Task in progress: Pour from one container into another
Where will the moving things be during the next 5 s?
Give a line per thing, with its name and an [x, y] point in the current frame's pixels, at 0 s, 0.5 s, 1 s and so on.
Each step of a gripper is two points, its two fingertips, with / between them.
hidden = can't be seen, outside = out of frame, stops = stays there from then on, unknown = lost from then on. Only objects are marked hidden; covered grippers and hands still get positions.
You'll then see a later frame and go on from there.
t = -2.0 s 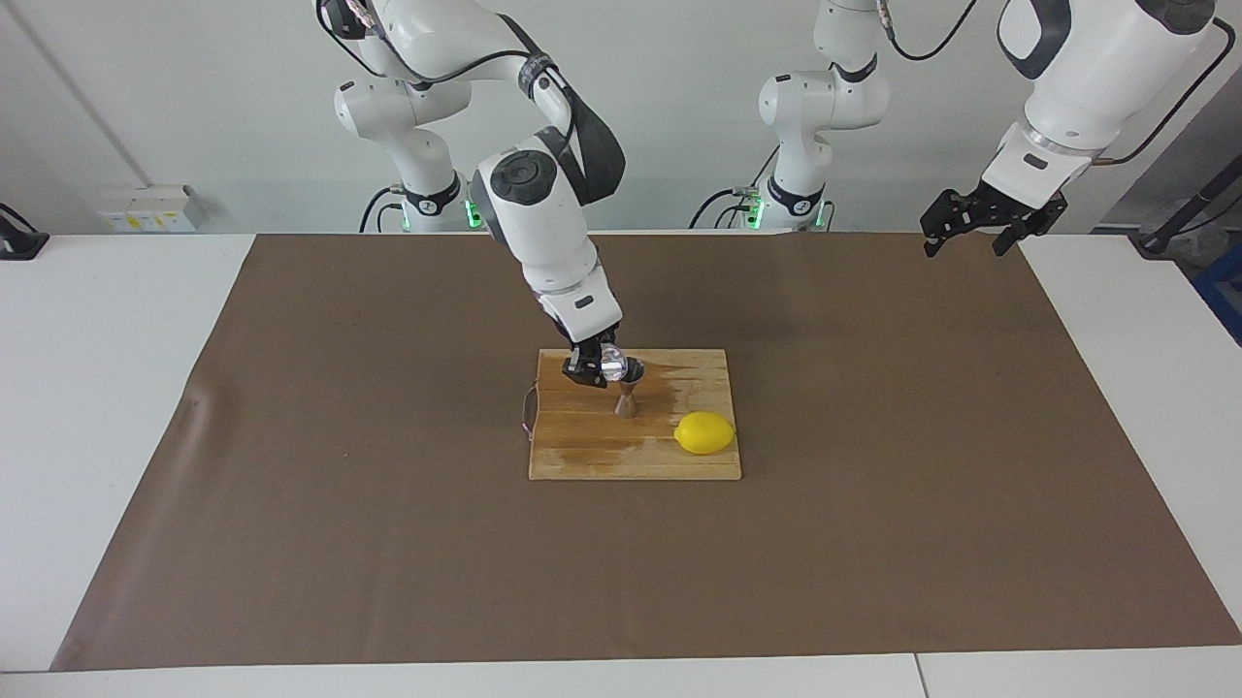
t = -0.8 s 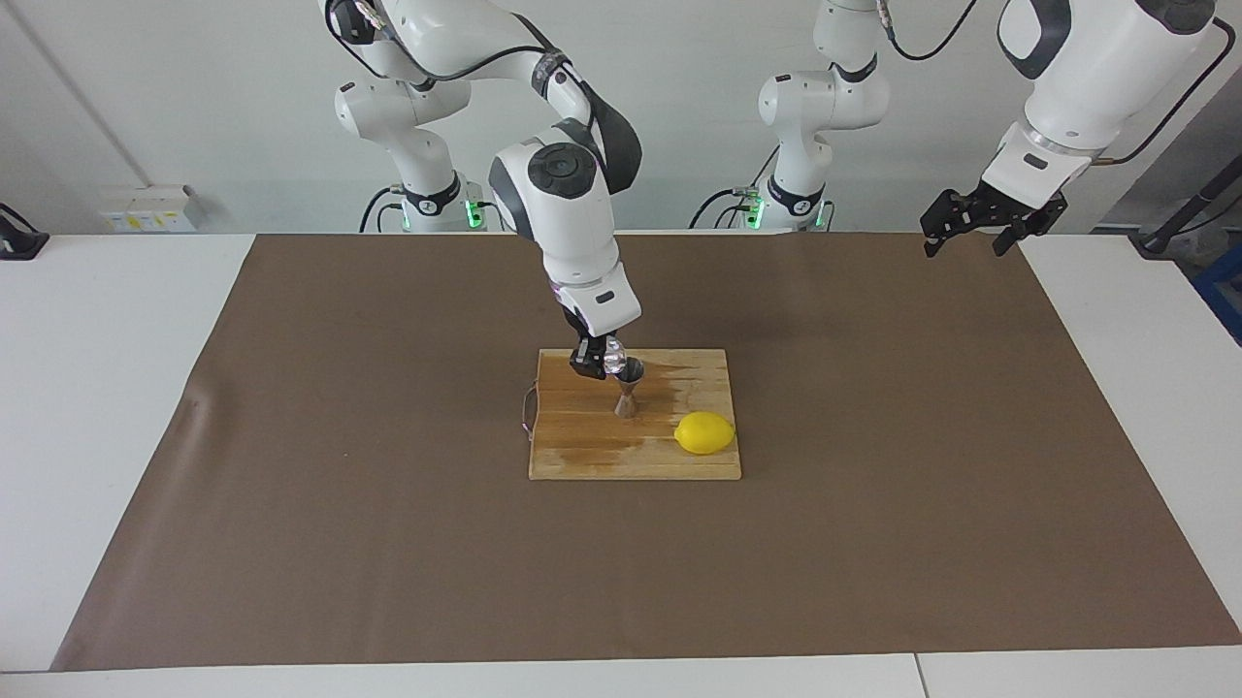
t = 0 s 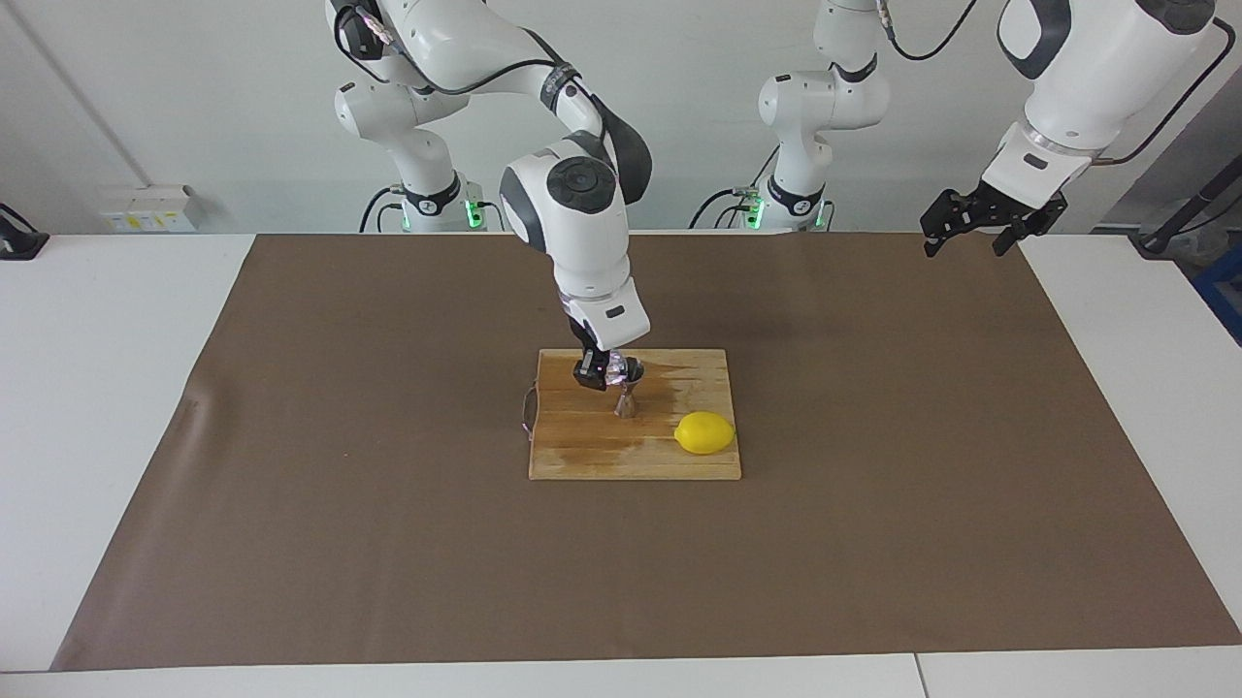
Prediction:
small clear glass: [613, 368] [611, 365] [609, 363] [608, 359] [603, 358] [605, 359] [591, 363] [525, 369] [409, 389] [341, 383] [335, 404]
robot's right gripper: [599, 388]/[610, 363] [599, 381]/[608, 357] [599, 379]/[608, 355] [602, 377]/[610, 353] [599, 377]/[607, 352] [599, 375]/[608, 351] [597, 386]/[606, 361] [517, 394]/[530, 366] [401, 416]/[416, 387] [341, 402]/[352, 376] [343, 424]/[353, 399]

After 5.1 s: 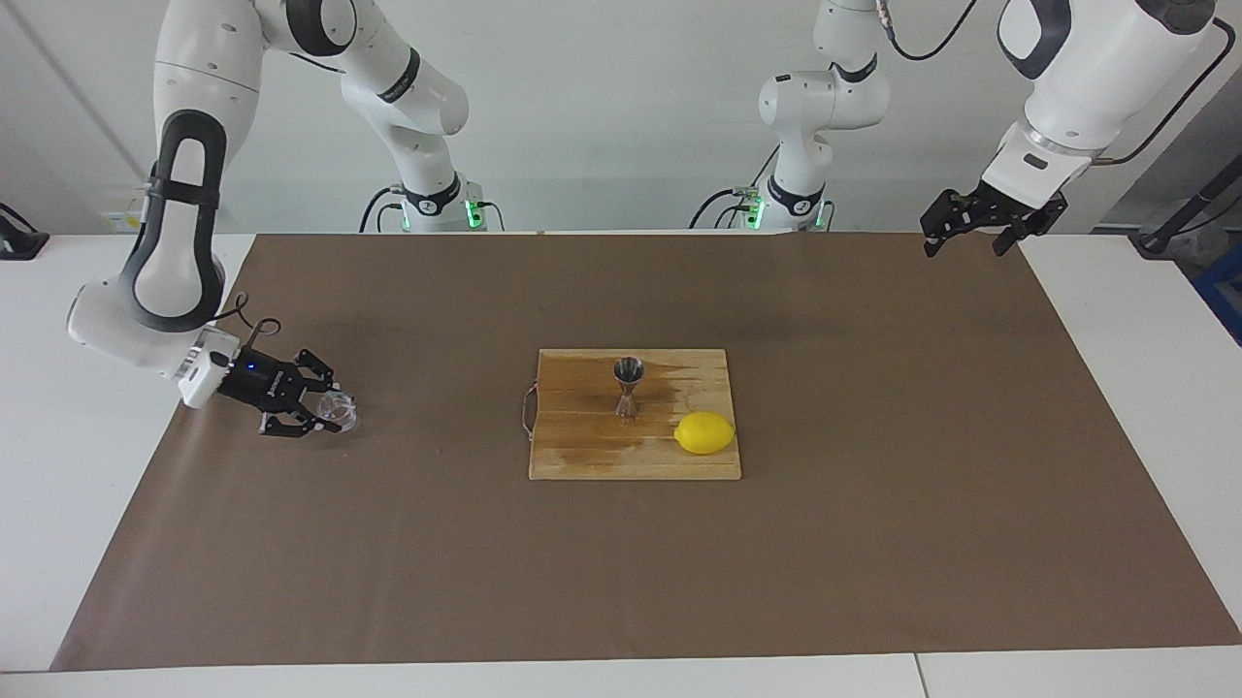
robot's right gripper: [340, 428]/[351, 403] [340, 436]/[350, 410] [338, 438]/[347, 413] [335, 441]/[345, 416] [338, 443]/[348, 418] [326, 453]/[346, 405] [300, 448]/[332, 394] [313, 413]/[359, 368] [260, 368]/[324, 354] [225, 318]/[293, 320] [220, 258]/[290, 265]

